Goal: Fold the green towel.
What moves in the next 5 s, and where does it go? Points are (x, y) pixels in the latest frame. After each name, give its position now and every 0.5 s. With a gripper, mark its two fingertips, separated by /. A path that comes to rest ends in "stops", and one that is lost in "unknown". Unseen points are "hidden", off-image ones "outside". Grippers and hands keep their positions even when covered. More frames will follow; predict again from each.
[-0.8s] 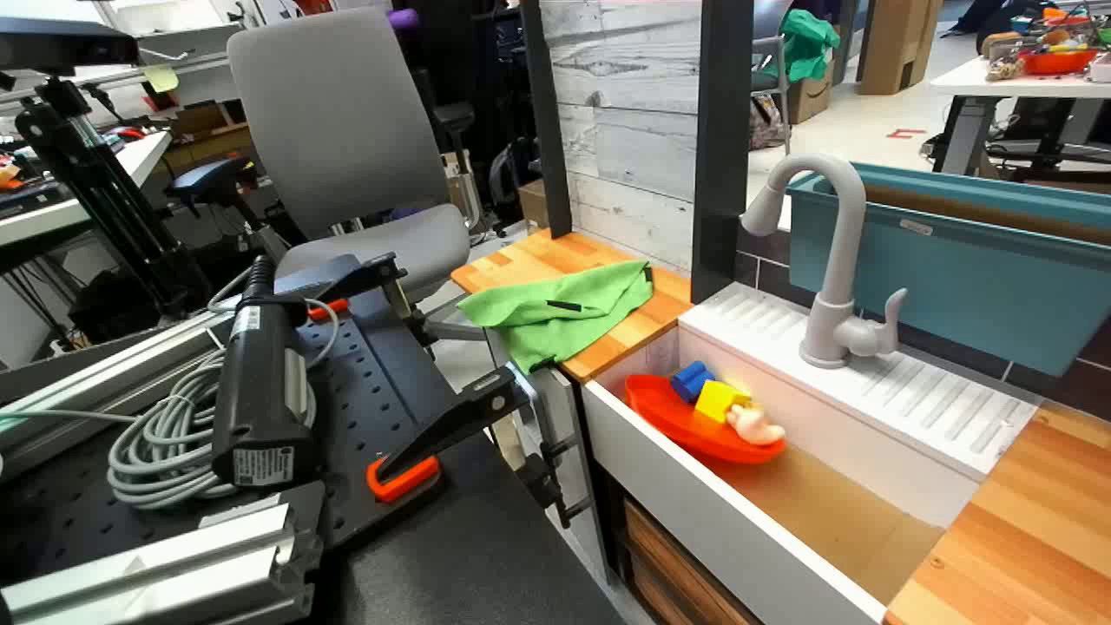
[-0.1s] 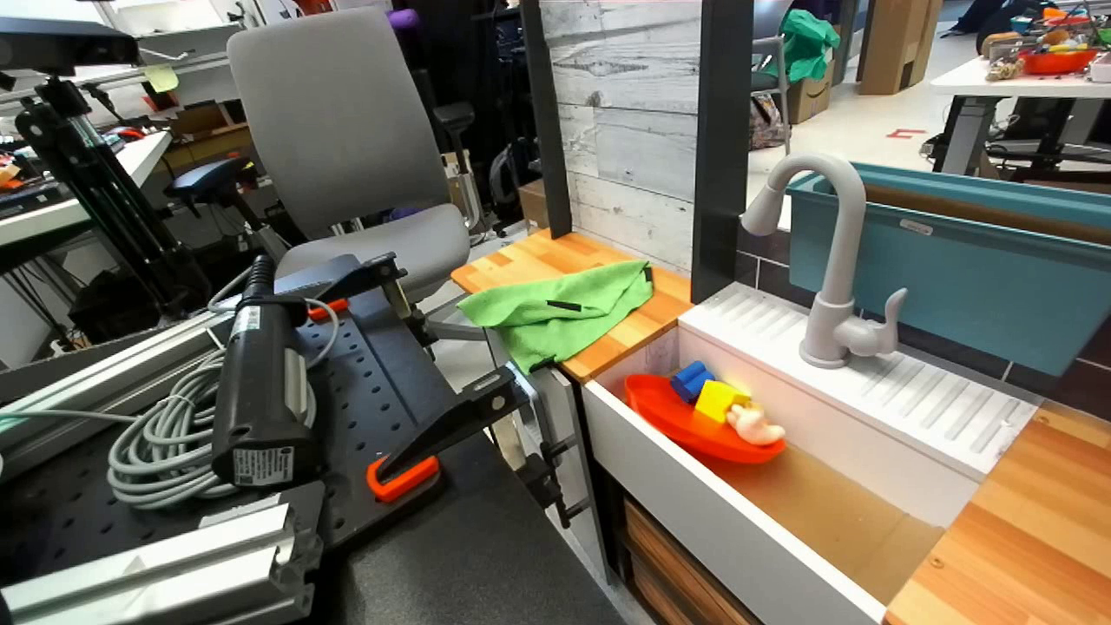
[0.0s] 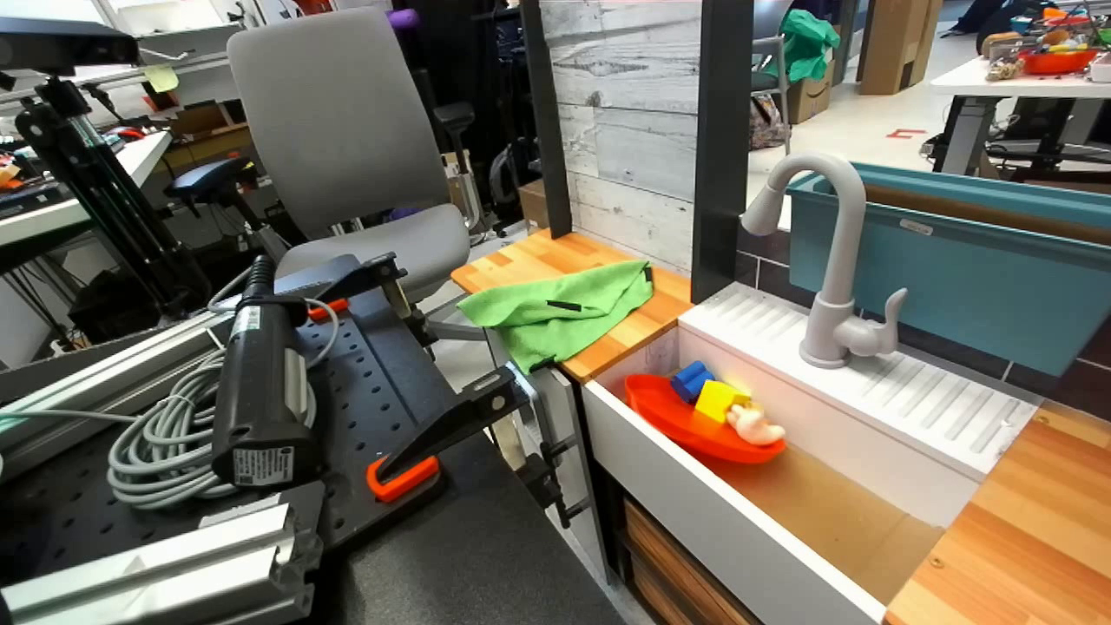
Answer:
gripper: outside outside outside (586, 111)/(568, 94) (595, 108)/(577, 91) (601, 176)/(574, 159) (645, 251)/(607, 233) (660, 295)/(620, 276) (651, 323)/(613, 303) (644, 314)/(623, 304) (634, 306)/(631, 304)

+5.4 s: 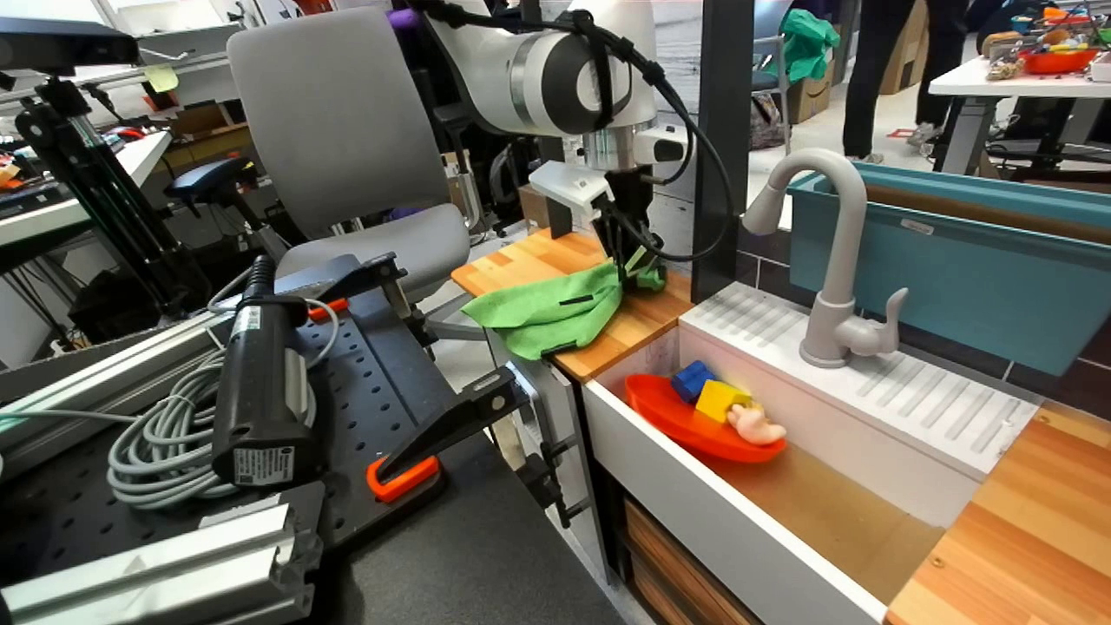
green towel: (562, 307) (571, 294) (545, 312) (520, 325) (536, 259) (553, 192) (562, 215) (557, 280) (557, 299) (552, 299) (548, 297)
gripper: (629, 288)/(628, 288) (628, 241)/(627, 241) (567, 268)/(567, 268) (531, 283)/(530, 283) (554, 197)/(553, 196) (557, 103)/(556, 103) (555, 138)/(554, 138) (567, 247)/(566, 247) (575, 295)/(575, 295) (597, 304)/(582, 299) (598, 284)/(561, 274)

